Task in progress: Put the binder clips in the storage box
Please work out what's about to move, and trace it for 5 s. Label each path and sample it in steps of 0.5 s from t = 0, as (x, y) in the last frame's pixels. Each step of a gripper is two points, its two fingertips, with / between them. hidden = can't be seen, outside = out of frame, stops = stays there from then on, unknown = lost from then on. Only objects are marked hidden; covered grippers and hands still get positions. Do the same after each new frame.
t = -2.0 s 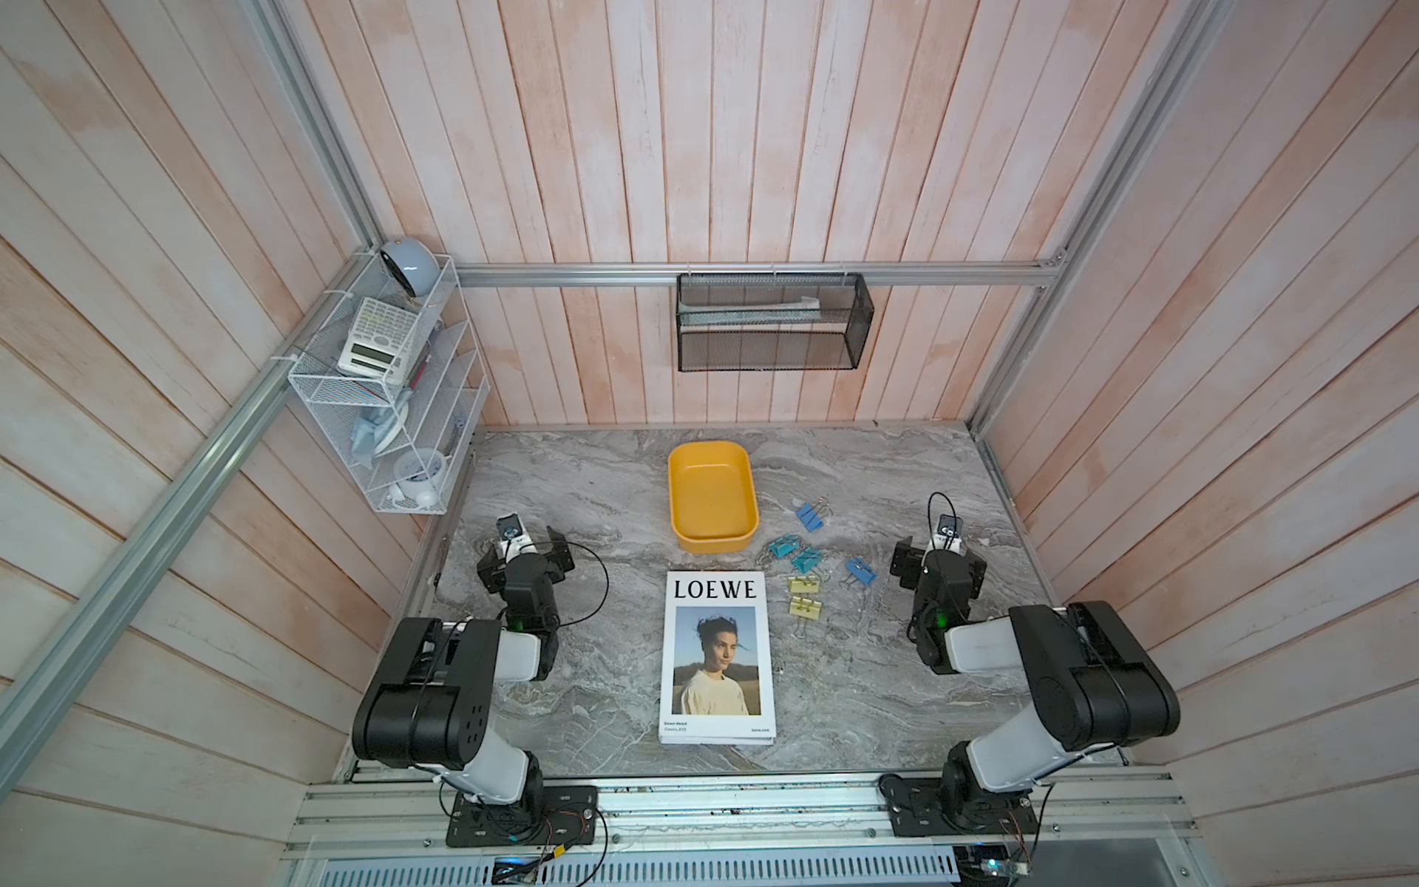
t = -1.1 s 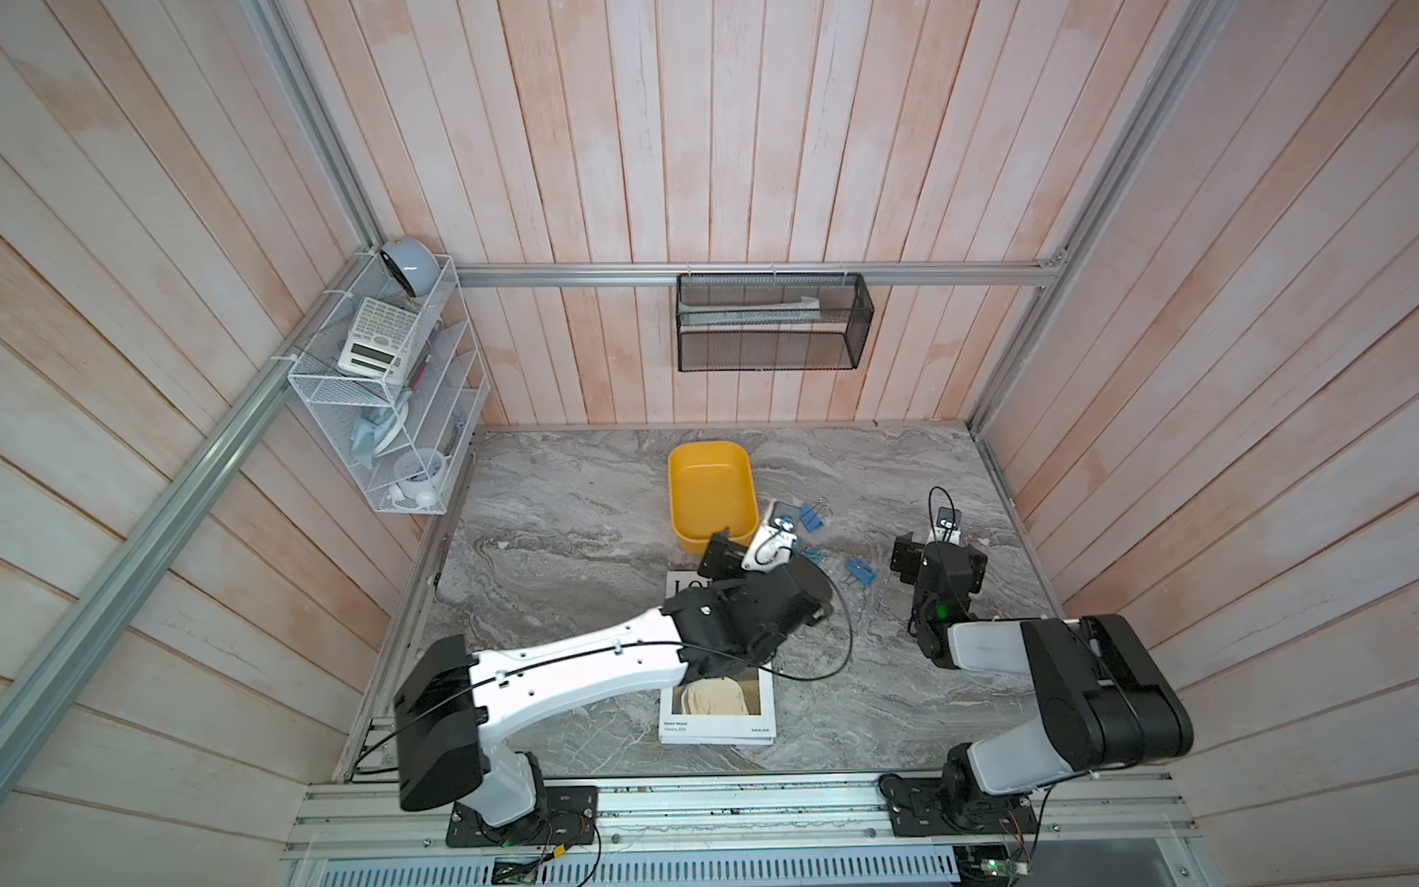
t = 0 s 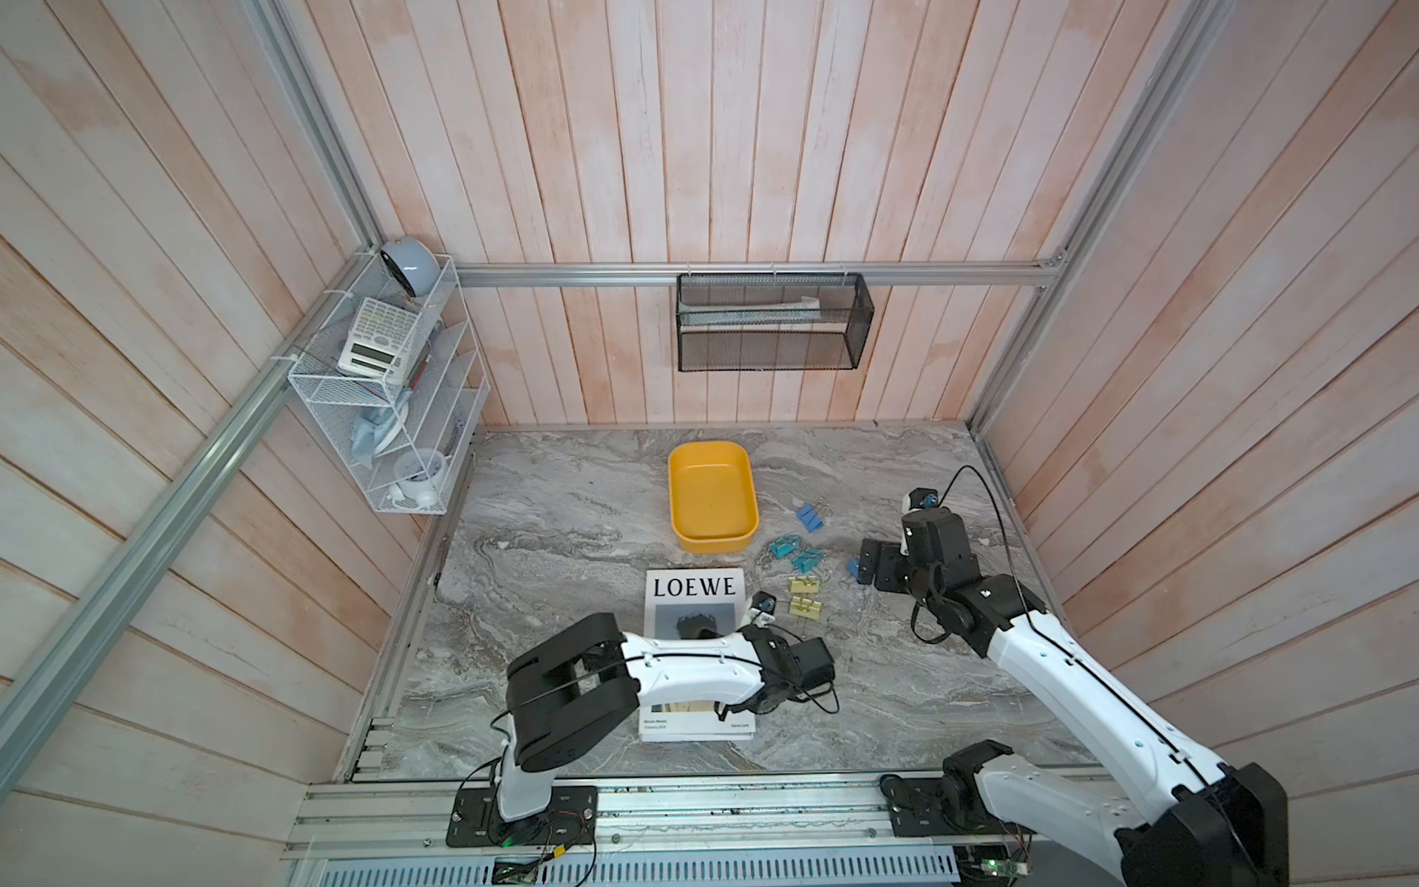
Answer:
white LOEWE book: (696, 654) (554, 610) (543, 605) stops
yellow storage box: (712, 495) (712, 495) (712, 495) (712, 495) (714, 499) (712, 516) (713, 538) (717, 568) (715, 588) stops
robot's left gripper: (699, 645)/(750, 667) (555, 607)/(610, 601) (631, 484)/(687, 479) (658, 504)/(697, 506) (662, 514)/(692, 516) (665, 527)/(689, 528) (683, 577)/(710, 579) (702, 628)/(730, 629) (699, 651)/(745, 649) (694, 645)/(751, 644) (630, 568)/(684, 557)
robot's right gripper: (863, 551)/(920, 557) (799, 535)/(850, 533) (744, 477)/(790, 473) (742, 494)/(779, 489) (743, 501)/(772, 497) (744, 509)/(757, 507) (750, 542)/(759, 540) (755, 568)/(760, 566) (745, 594)/(754, 587) (746, 582)/(767, 569) (788, 554)/(812, 559)

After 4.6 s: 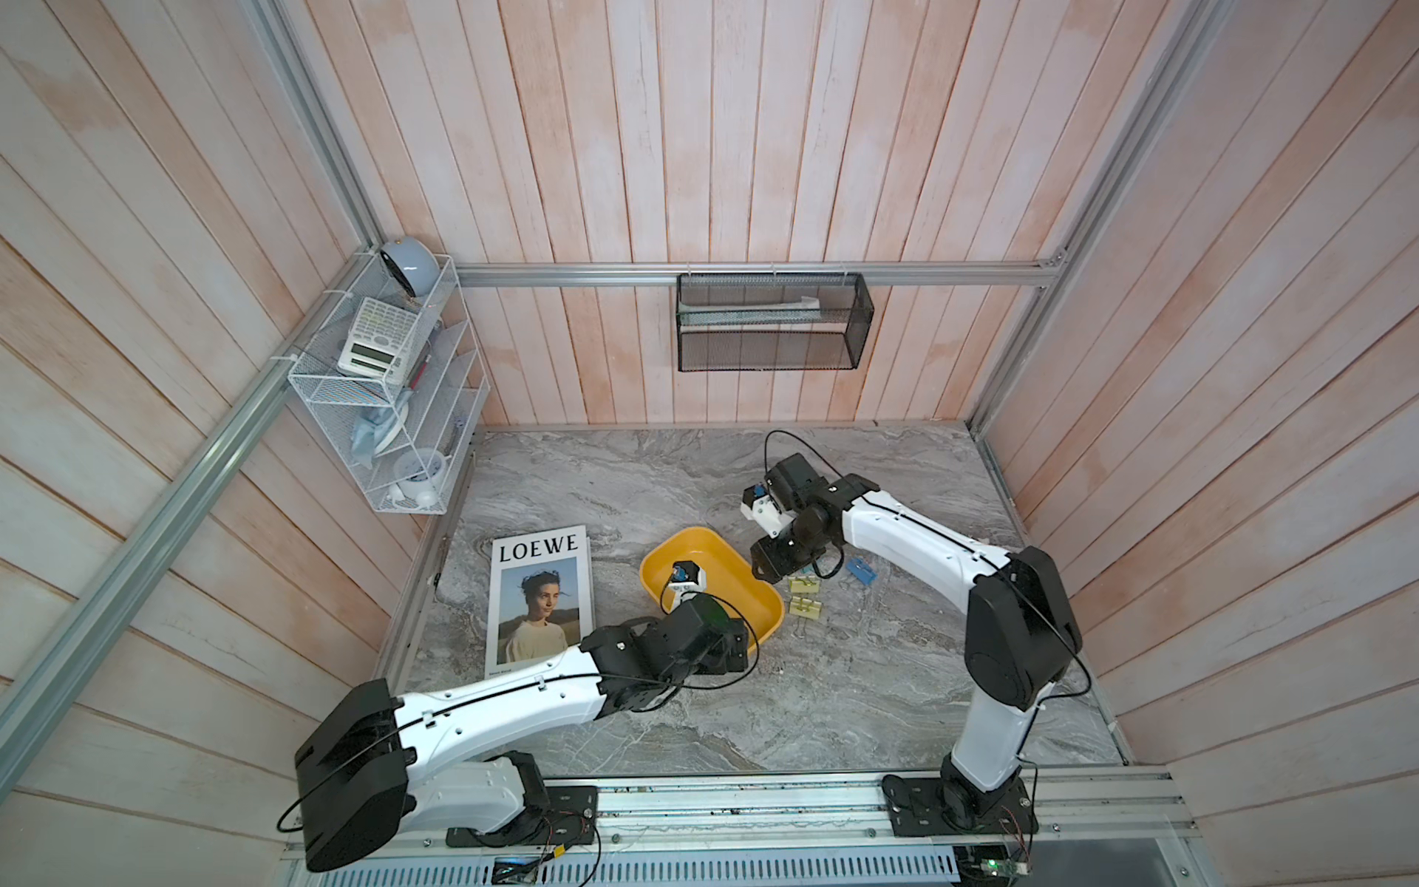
teal binder clip: hidden (783, 548) (783, 548) (782, 548) (775, 547) (772, 546) (767, 508) (725, 552) (709, 565) (698, 566) (689, 564)
robot's left gripper: (689, 636)/(746, 635) (622, 555)/(676, 544) (617, 538)/(669, 531) (615, 539)/(667, 534) (613, 543)/(665, 538) (612, 551)/(663, 546) (612, 554)/(663, 549) (614, 560)/(664, 554) stops
robot's right gripper: (754, 575)/(775, 564) (784, 553)/(808, 561) (780, 546)/(800, 559) (781, 537)/(793, 547) (784, 540)/(786, 541) (785, 537)/(785, 537) (781, 504)/(782, 505) (737, 548)/(738, 548) (719, 562)/(719, 563) (709, 568)/(710, 569) (698, 555)/(700, 557)

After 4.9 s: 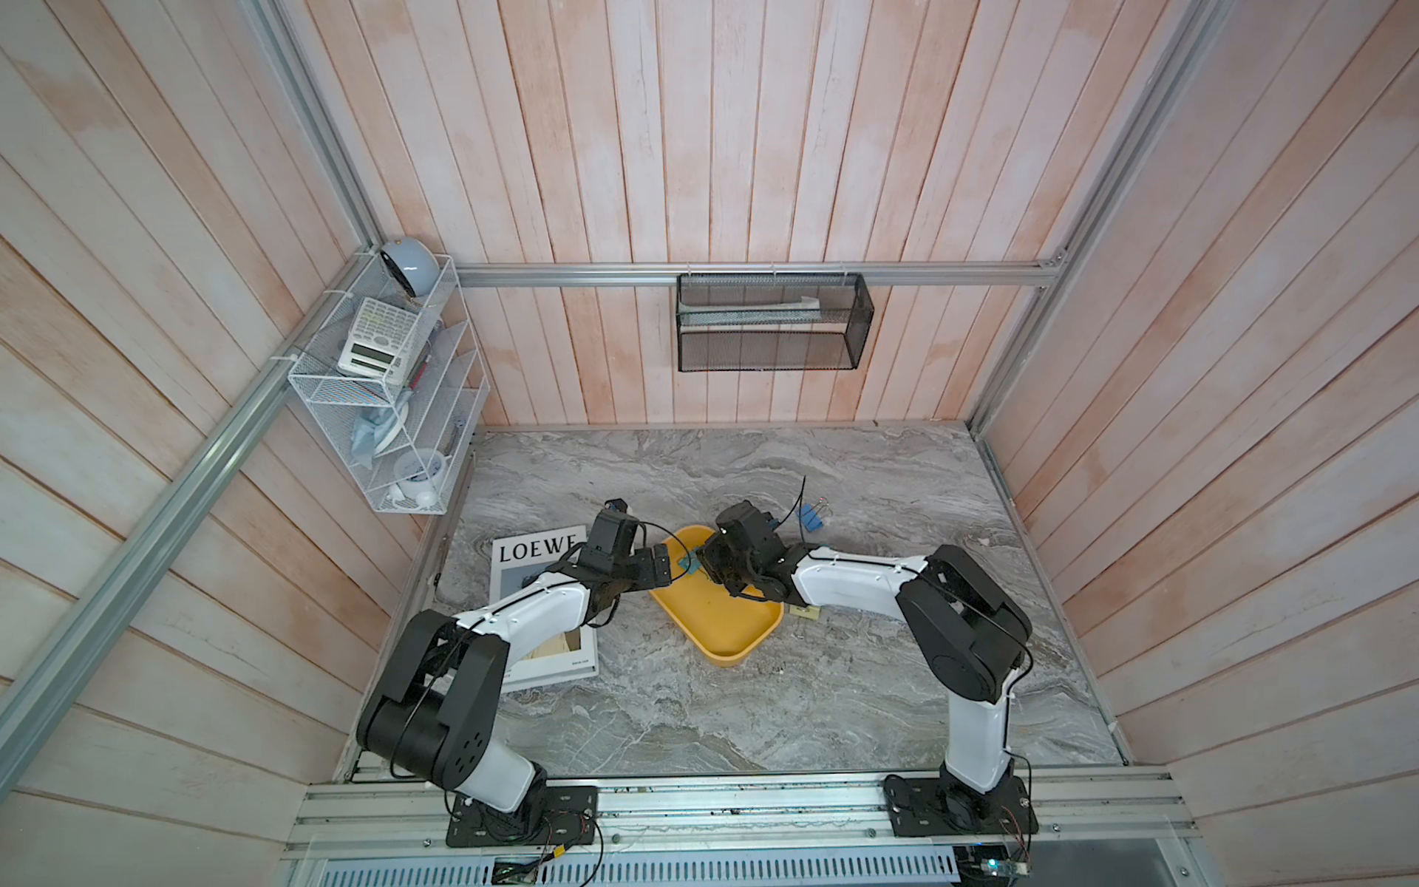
teal binder clip: hidden hidden hidden (814, 554) (814, 554) (814, 554) (814, 554) (814, 552) (803, 519) (734, 564) (719, 586)
robot's right gripper: (700, 556)/(700, 557) (696, 556)/(704, 568) (751, 546)/(761, 556) (835, 561)/(843, 574) (819, 565)/(825, 579) (819, 545)/(825, 559) (822, 547)/(825, 555) (825, 546)/(825, 546) (819, 514)/(819, 515) (744, 560)/(745, 561) (728, 582)/(729, 583)

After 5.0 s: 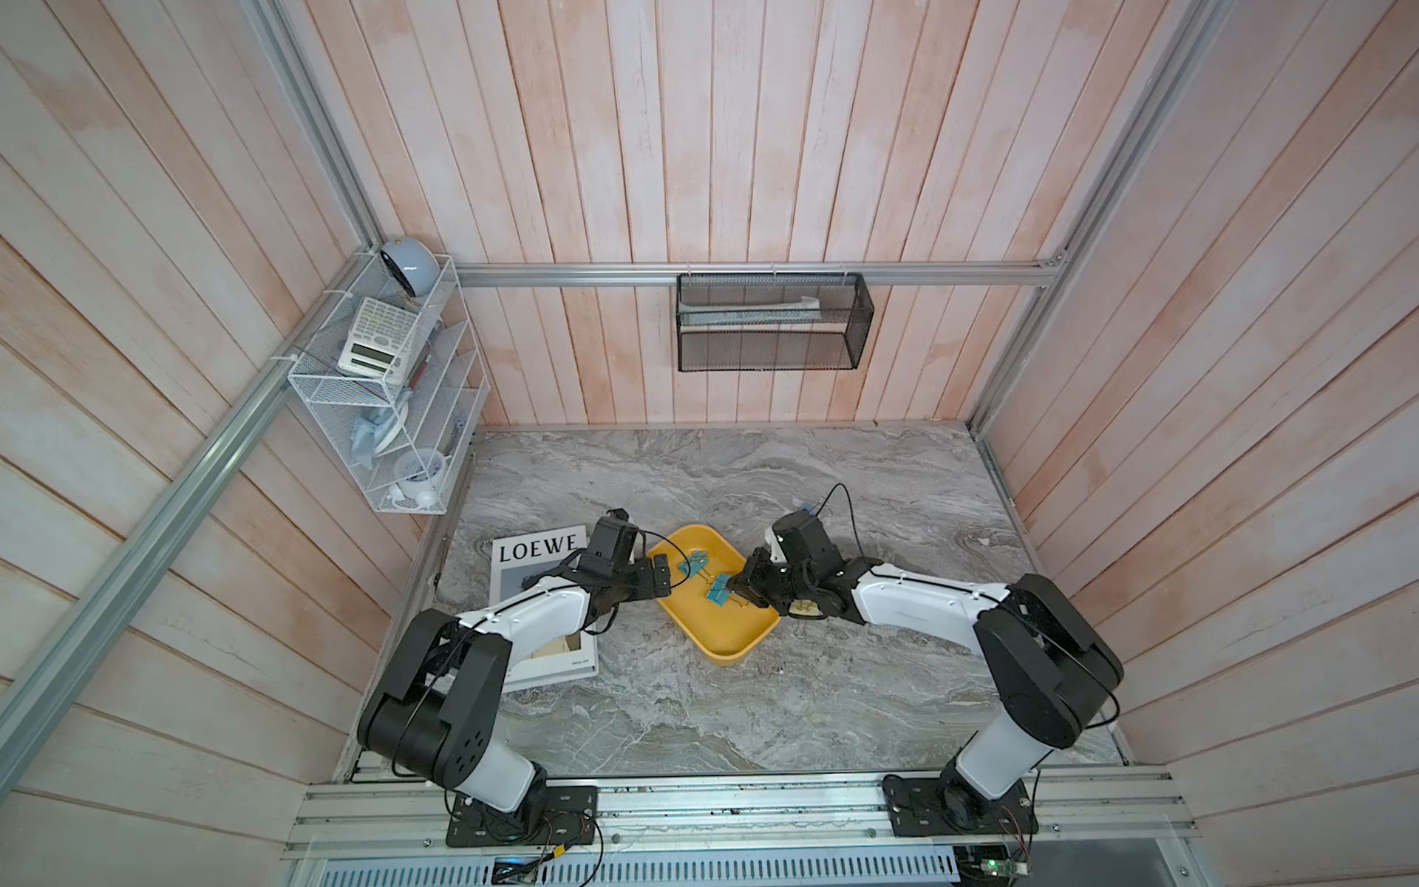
robot's right gripper: (728, 584)/(728, 585) (715, 572)/(716, 572) (707, 561)/(708, 561) (705, 560)/(708, 564) (708, 565)/(716, 575) (762, 533)/(772, 542) (838, 509)/(851, 518) (823, 497)/(835, 503) (820, 498)/(831, 505) (816, 502)/(824, 507) (819, 501)/(819, 502)

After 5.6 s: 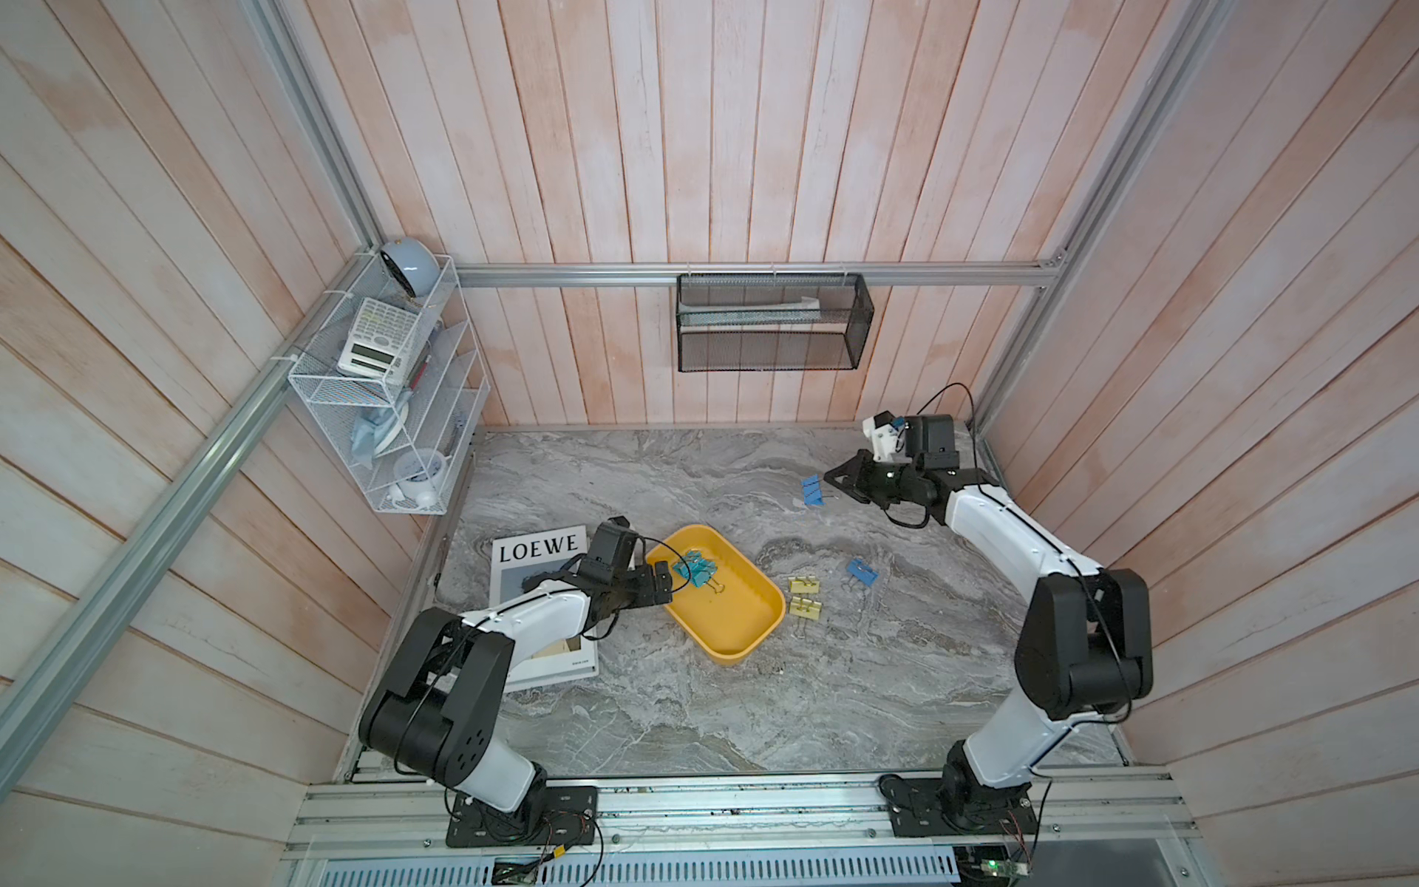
blue binder clip: (814, 490) (749, 544) (701, 580) (684, 587) stops
robot's right gripper: (824, 477)/(824, 478) (753, 550)/(754, 551) (704, 571)/(704, 572) (693, 572)/(693, 573) (687, 582)/(688, 583) (683, 575)/(683, 576) (682, 579)/(691, 590) (769, 562)/(777, 574) (866, 587)/(869, 598) (867, 597)/(867, 597) (872, 567)/(872, 567)

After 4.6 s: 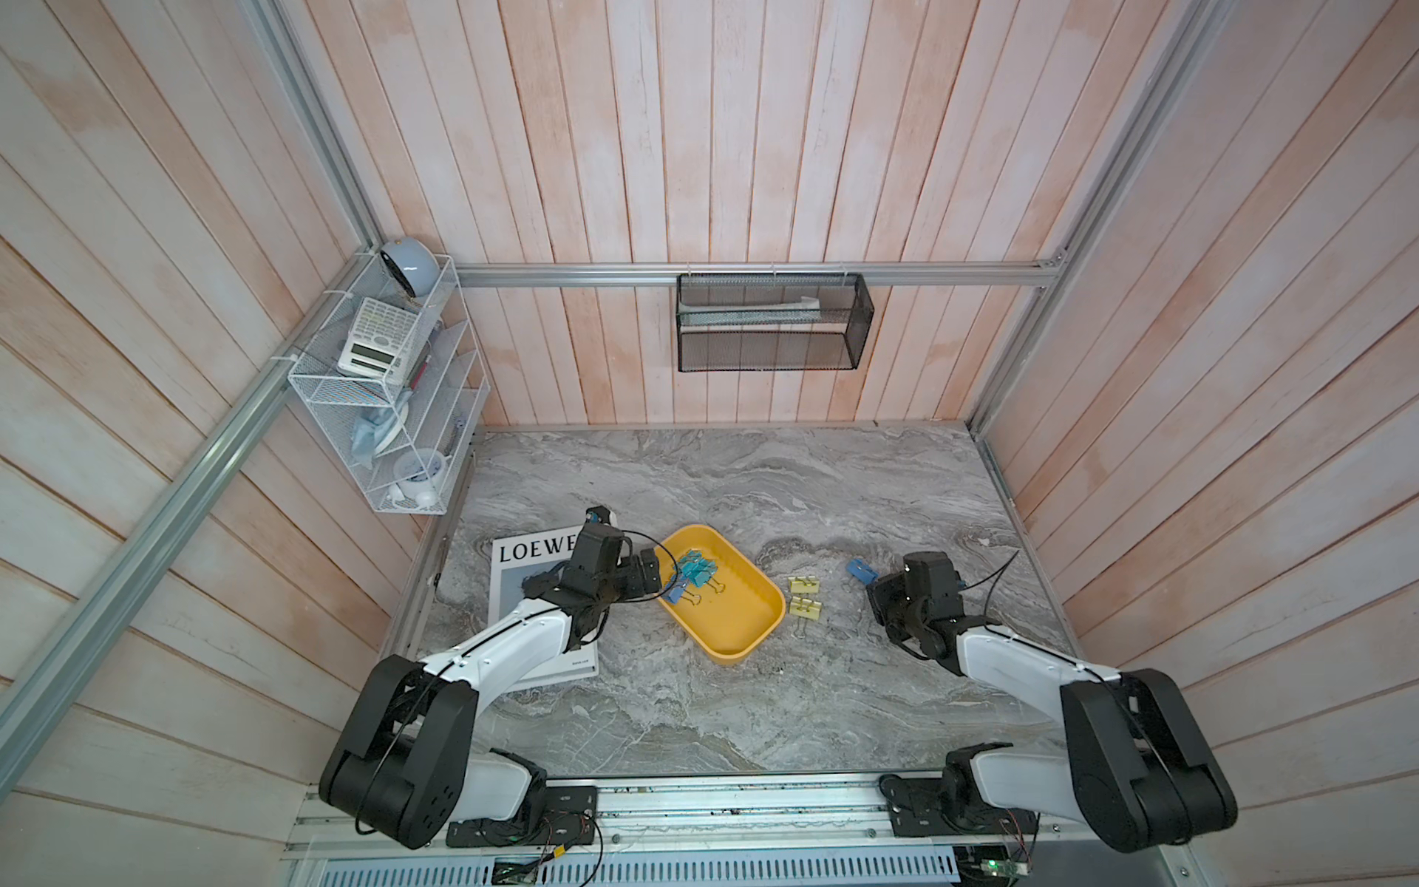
blue binder clip: (860, 572) (854, 565) (851, 561) (850, 549) (846, 536) (843, 532) (841, 532) (836, 531) (792, 551) (747, 591) (732, 614)
robot's right gripper: (871, 593)/(872, 594) (873, 554)/(873, 554) (857, 577)/(857, 578) (864, 555)/(864, 556) (874, 553)/(878, 562) (869, 492)/(876, 506) (854, 513)/(858, 521) (853, 515)/(853, 516) (825, 499)/(825, 500) (762, 593)/(763, 594) (735, 592)/(736, 592)

